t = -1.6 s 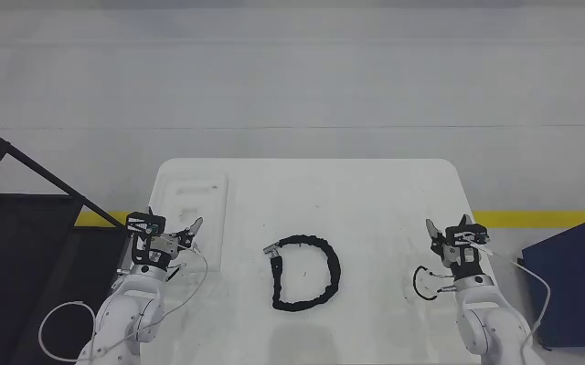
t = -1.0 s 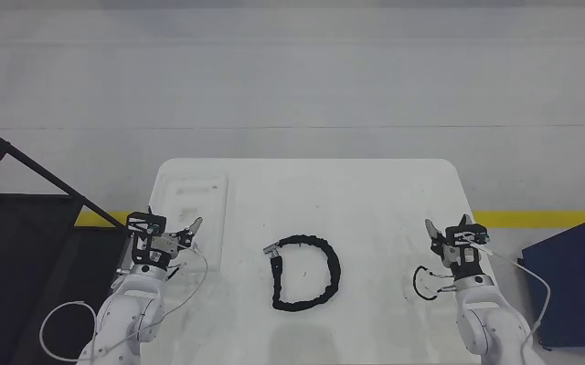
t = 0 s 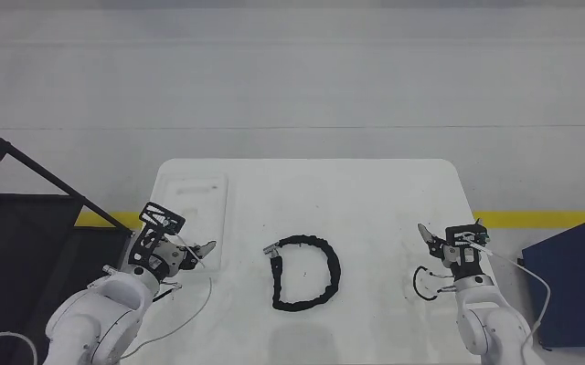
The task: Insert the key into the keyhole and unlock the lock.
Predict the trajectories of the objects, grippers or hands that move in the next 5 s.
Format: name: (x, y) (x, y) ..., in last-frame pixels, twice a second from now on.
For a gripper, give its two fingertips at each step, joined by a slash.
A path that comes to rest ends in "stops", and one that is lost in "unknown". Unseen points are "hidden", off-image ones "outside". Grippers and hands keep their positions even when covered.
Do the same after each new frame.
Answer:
small metal key: hidden hidden (197, 248) (197, 248) hidden hidden hidden (197, 248) (193, 250) (198, 257) (205, 264)
white foam tray: (187, 221) (187, 221) (187, 221) (187, 221) (187, 221) (187, 221) (187, 221) (187, 221) (186, 221) (192, 229) (197, 237)
robot's left gripper: (163, 217)/(218, 245) (167, 235)/(214, 264) (167, 235)/(214, 264) (179, 246)/(221, 271) (180, 239)/(221, 250) (185, 244)/(214, 252) (192, 248)/(205, 252) (196, 249)/(198, 249) (193, 246)/(194, 246) (189, 255)/(189, 255) (205, 267)/(205, 267)

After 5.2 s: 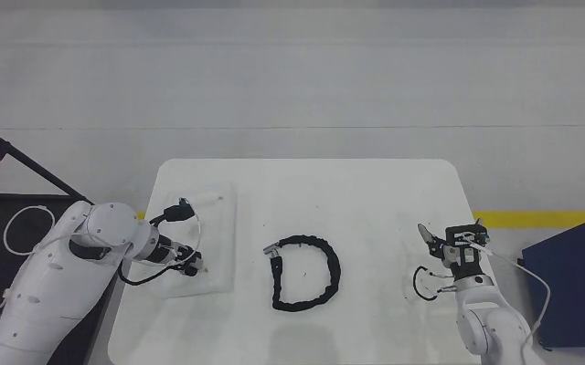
small metal key: (201, 268) (198, 269) (199, 264) (199, 263) (199, 263) (199, 263) (199, 263) (199, 263) (197, 263) (192, 259) (187, 255)
white foam tray: (196, 239) (194, 237) (193, 234) (193, 233) (193, 233) (193, 233) (192, 233) (191, 233) (189, 233) (185, 232) (180, 230)
robot's left gripper: (202, 266)/(203, 266) (199, 267)/(200, 267) (199, 262)/(199, 262) (199, 261)/(199, 261) (199, 261)/(199, 261) (199, 261)/(199, 261) (199, 261)/(199, 261) (199, 261)/(199, 261) (200, 261)/(200, 261) (192, 257)/(193, 257) (187, 254)/(187, 254)
robot's right gripper: (416, 225)/(475, 218) (389, 228)/(447, 211) (325, 241)/(383, 204) (327, 241)/(385, 205) (251, 221)/(295, 172) (211, 189)/(243, 143) (218, 208)/(239, 164) (224, 212)/(239, 170) (223, 215)/(236, 173) (222, 214)/(235, 172) (211, 213)/(226, 171)

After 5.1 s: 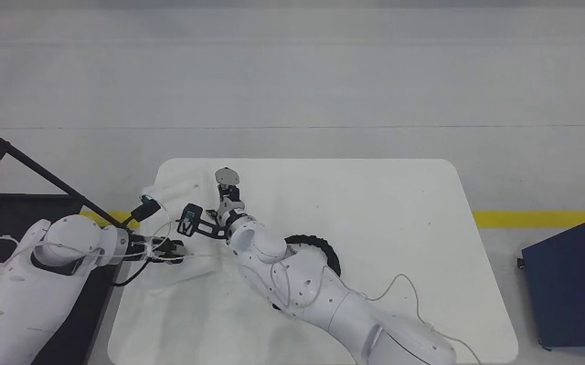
small metal key: (186, 255) (182, 249) (178, 243) (175, 237) (162, 236) (165, 237) (171, 239) (177, 241) (204, 249) (232, 251) (242, 242)
white foam tray: (179, 230) (182, 226) (185, 222) stops
robot's left gripper: (187, 252)/(188, 252) (193, 241)/(193, 241) (192, 237)/(192, 237) (174, 235)/(174, 235) (154, 233)/(154, 232) (156, 236)/(157, 236) (156, 237)/(157, 237) (170, 238)/(170, 238) (195, 257)/(195, 257) (227, 243)/(227, 243) (242, 232)/(242, 232)
robot's right gripper: (209, 211)/(225, 169) (202, 245)/(208, 199) (207, 245)/(213, 200) (214, 232)/(225, 187) (238, 233)/(243, 191) (221, 249)/(224, 206) (262, 227)/(270, 186) (304, 274)/(326, 221) (300, 280)/(326, 225) (300, 280)/(326, 225) (313, 264)/(309, 219)

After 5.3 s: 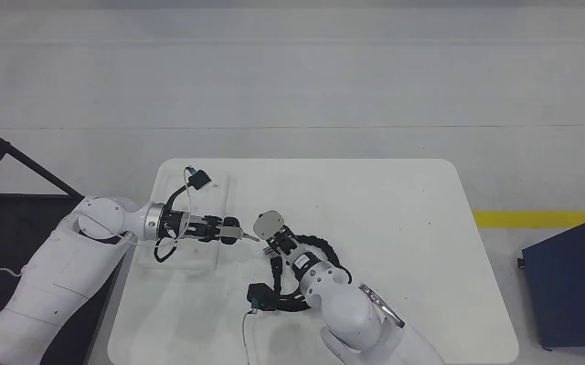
robot's right gripper: (289, 247)/(262, 215) (278, 255)/(252, 227) (279, 263)/(264, 228) (264, 257)/(246, 231) (253, 245)/(249, 240) (250, 243)/(250, 243) (268, 254)/(246, 241) (271, 231)/(239, 233) (256, 236)/(242, 238) (250, 235)/(250, 235) (252, 233)/(251, 233)

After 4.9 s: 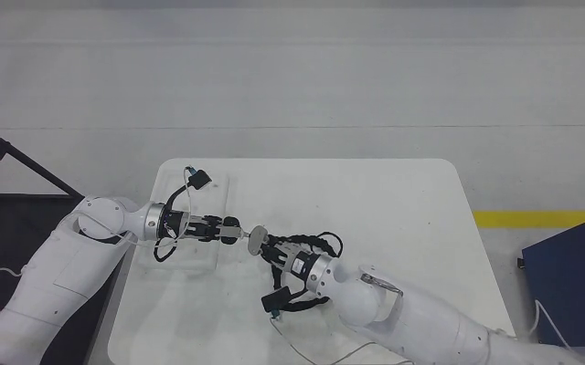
small metal key: (249, 235) hidden hidden hidden hidden (250, 233) (250, 226) (249, 215) (247, 203) stops
robot's left gripper: (242, 232)/(242, 232) (242, 232)/(242, 232) (242, 232)/(242, 232) (242, 232)/(242, 232) (242, 232)/(242, 232) (242, 232)/(242, 232) (242, 232)/(242, 232) (247, 209)/(247, 209) (241, 202)/(241, 202) stops
robot's right gripper: (252, 233)/(251, 234) (262, 231)/(240, 233) (262, 239)/(231, 237) (255, 242)/(222, 242) (254, 234)/(220, 231) (277, 240)/(249, 224) (289, 267)/(281, 212) (293, 263)/(283, 211) (295, 261)/(285, 209) (273, 270)/(260, 200) (281, 262)/(269, 198)

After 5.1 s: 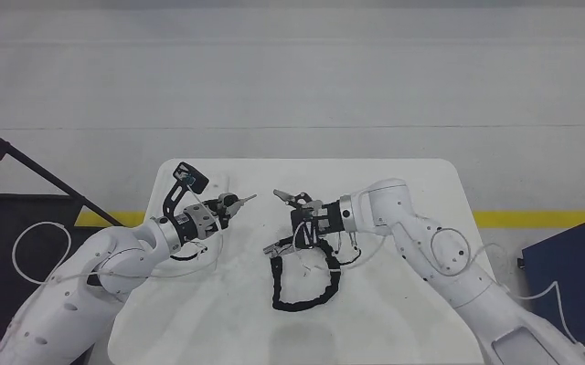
black chain lock: (304, 272) (304, 272) (304, 272) (304, 272) (304, 272) (303, 262) (299, 244) (299, 239) (303, 247) (302, 246) (301, 240)
robot's right gripper: (282, 255)/(274, 193) (285, 251)/(279, 196) (298, 257)/(291, 209) (293, 248)/(290, 225) (291, 247)/(288, 229) (289, 237)/(289, 235) (288, 201)/(288, 199) (294, 213)/(295, 211) (302, 218)/(302, 216) (301, 216)/(302, 215) (308, 193)/(308, 192)

